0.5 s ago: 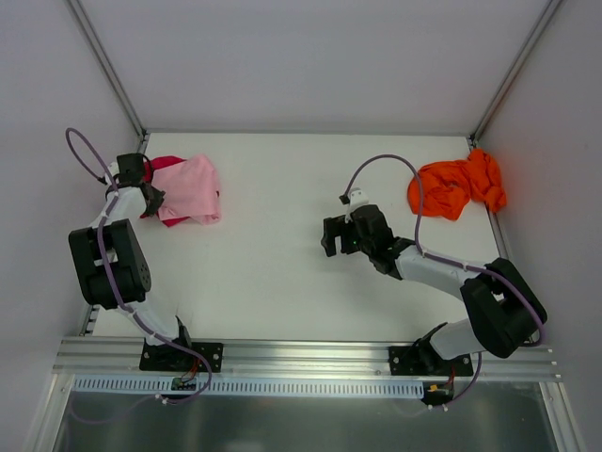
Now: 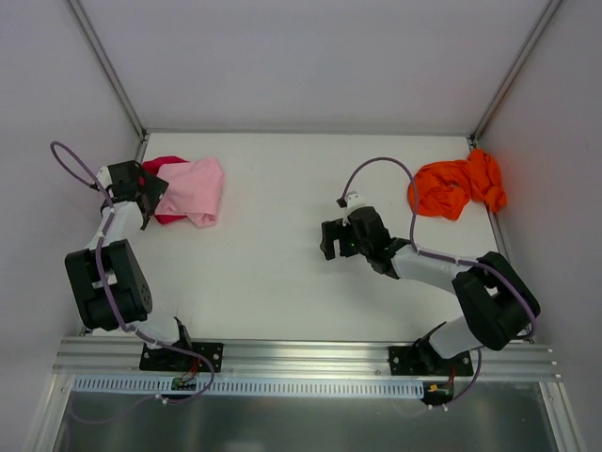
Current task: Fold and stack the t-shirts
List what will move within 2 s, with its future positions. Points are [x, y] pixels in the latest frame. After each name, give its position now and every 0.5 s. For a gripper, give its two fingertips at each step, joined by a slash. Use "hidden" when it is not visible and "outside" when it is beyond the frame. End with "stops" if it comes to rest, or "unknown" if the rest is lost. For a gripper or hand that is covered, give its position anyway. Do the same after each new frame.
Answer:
left gripper: [168, 184]/[147, 171] [171, 159]/[130, 144] [236, 196]/[198, 179] [251, 218]/[216, 200] [262, 233]/[229, 211]
right gripper: [328, 259]/[361, 254] [325, 263]/[358, 258] [315, 243]/[352, 237] [319, 217]/[359, 211] [325, 225]/[366, 220]

